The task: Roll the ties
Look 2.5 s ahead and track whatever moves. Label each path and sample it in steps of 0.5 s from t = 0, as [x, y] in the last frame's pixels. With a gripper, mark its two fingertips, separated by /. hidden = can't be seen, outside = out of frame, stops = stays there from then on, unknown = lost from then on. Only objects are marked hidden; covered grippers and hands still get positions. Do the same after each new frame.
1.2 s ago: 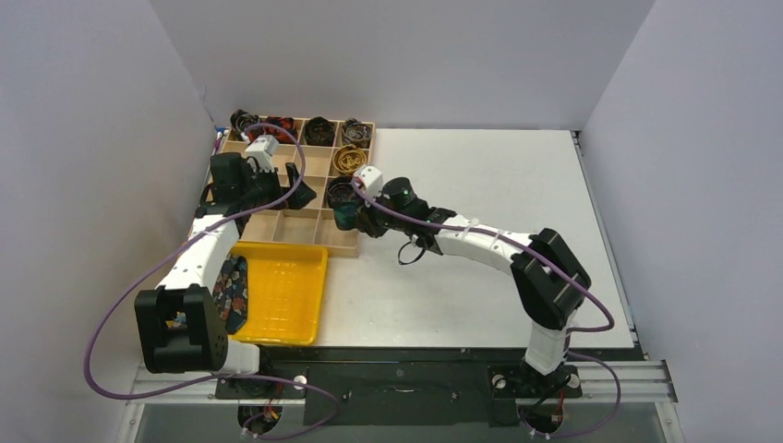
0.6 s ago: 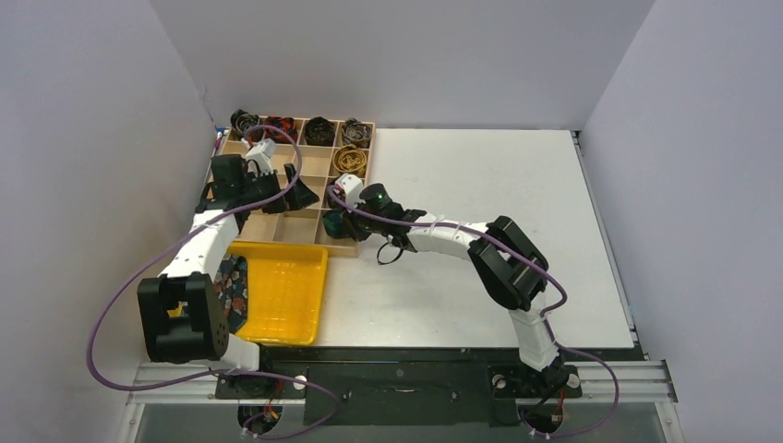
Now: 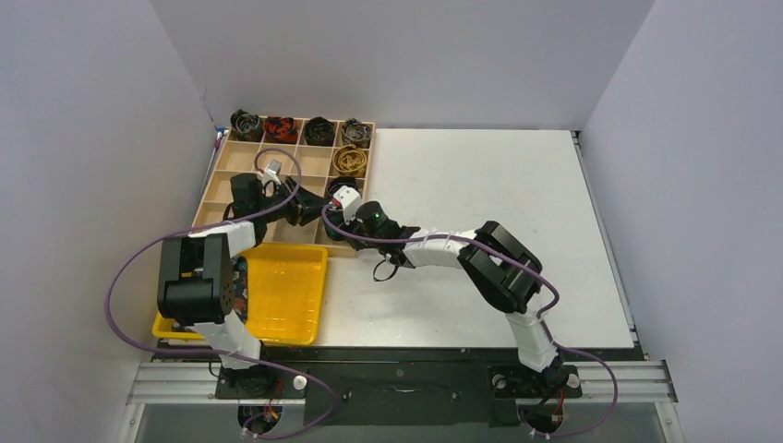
robot's left gripper: [329, 208]/[332, 202] [350, 219]/[353, 212] [347, 227]/[350, 220] [347, 226]/[350, 218] [342, 206]/[352, 192] [308, 146]/[335, 146]
robot's right gripper: [345, 232]/[348, 229] [344, 232]/[347, 229] [341, 239]/[353, 229] [358, 234]/[376, 219] [399, 195]/[424, 177] [499, 146]/[532, 141]

